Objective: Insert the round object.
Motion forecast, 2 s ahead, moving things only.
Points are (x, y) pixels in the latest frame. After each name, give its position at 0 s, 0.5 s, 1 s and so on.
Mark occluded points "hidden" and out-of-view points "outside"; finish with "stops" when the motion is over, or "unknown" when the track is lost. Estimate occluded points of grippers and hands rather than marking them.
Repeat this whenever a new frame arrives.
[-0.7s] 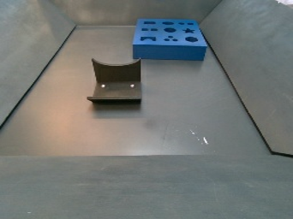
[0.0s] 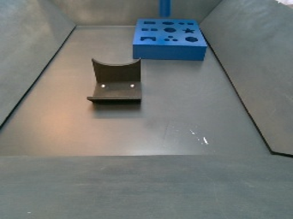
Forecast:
blue round peg: (165, 7) (168, 11) (171, 15) stops

